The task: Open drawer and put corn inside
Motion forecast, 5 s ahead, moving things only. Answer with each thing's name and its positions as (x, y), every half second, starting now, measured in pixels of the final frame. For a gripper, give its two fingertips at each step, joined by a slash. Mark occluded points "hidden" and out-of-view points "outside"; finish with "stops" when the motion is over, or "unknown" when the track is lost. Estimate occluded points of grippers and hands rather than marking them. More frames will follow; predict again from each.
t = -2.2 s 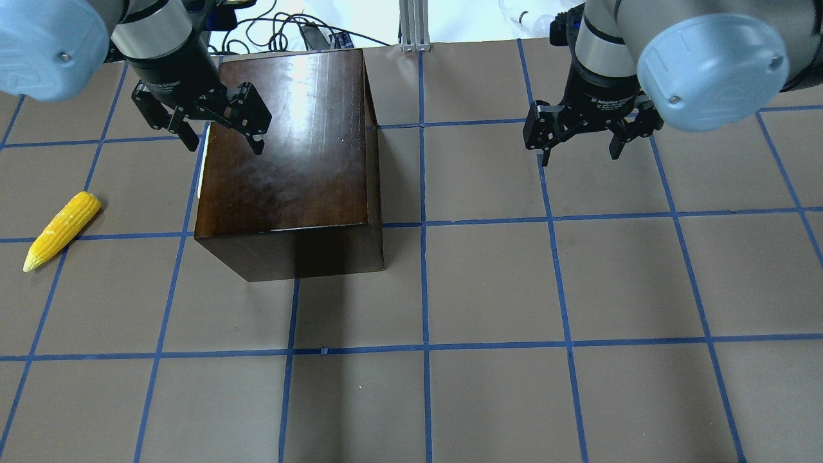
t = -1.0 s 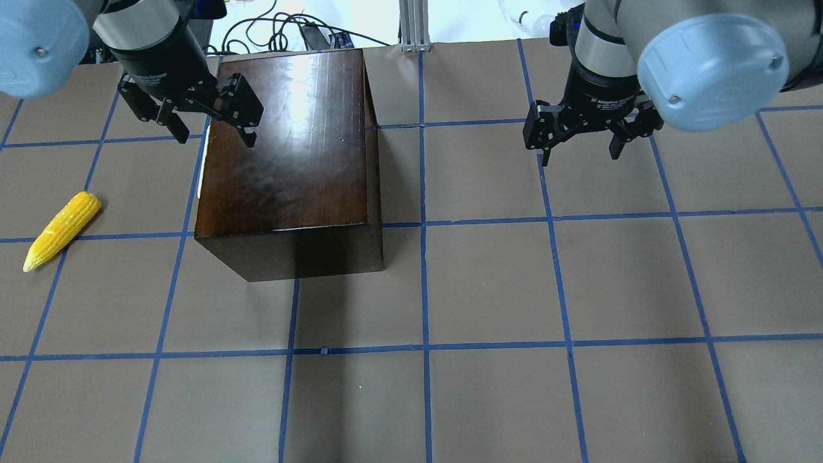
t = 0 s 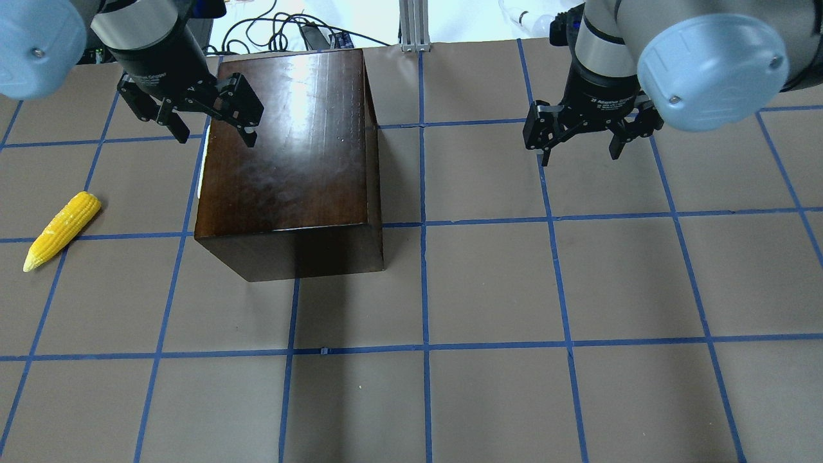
robot's left gripper: (190, 139)/(251, 142) (188, 138)/(249, 141) (155, 132)/(217, 131) (98, 116)/(157, 111) (65, 125)/(114, 120) (95, 141)/(135, 134) (128, 164)/(163, 156) (154, 170)/(187, 161) (175, 172)/(205, 162) (182, 175)/(211, 165) (184, 178)/(214, 168)

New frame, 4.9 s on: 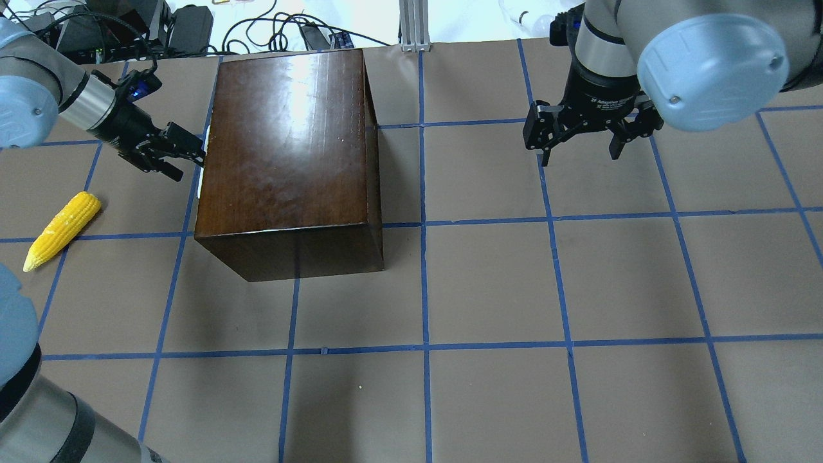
wooden drawer with white handle: (271, 165) (270, 165) (265, 165) (260, 165) (253, 165) (247, 165) (241, 166) (229, 167) (214, 168) (199, 169) (190, 170)
robot's left gripper: (184, 177)/(214, 168) (185, 179)/(214, 170) (176, 178)/(205, 170) (170, 179)/(200, 171) (161, 173)/(192, 167) (152, 169)/(183, 166) (148, 169)/(179, 166) (138, 168)/(169, 167) (123, 169)/(154, 169) (107, 171)/(136, 173) (97, 170)/(126, 172)

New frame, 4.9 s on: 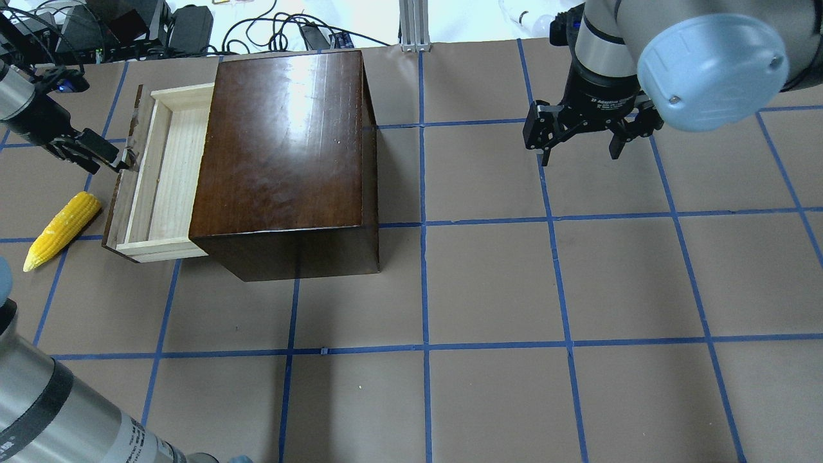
yellow corn cob: (63, 230) (63, 230) (63, 230) (63, 230) (63, 230) (63, 230) (63, 230) (62, 229) (54, 223) (38, 189) (31, 158)
robot's left gripper: (98, 171)/(127, 173) (93, 166)/(121, 169) (57, 167)/(85, 173) (26, 182)/(48, 196) (32, 196)/(50, 215) (47, 210)/(63, 230) (53, 215)/(69, 235) (58, 220)/(70, 235) (56, 218)/(61, 224) (28, 188)/(34, 193) (24, 153)/(33, 156)

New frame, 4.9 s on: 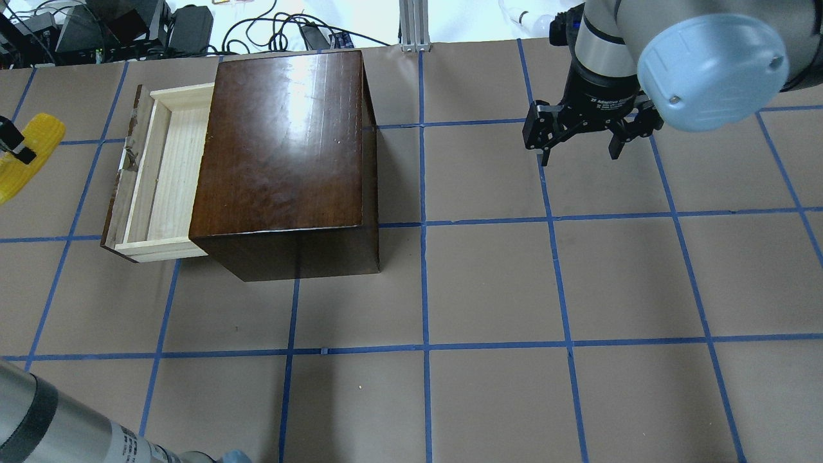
yellow corn cob: (24, 159) (68, 151) (111, 142) (142, 147) (160, 151) (166, 153) (173, 169) stops
robot's left gripper: (22, 158)/(31, 161) (49, 134)/(60, 135) (104, 136)/(116, 134) (138, 144)/(150, 143) (158, 148)/(169, 147) (160, 151)/(177, 149) (143, 145)/(183, 139) (133, 132)/(179, 126) (172, 111)/(225, 107) (228, 125)/(286, 125) (227, 145)/(287, 147)

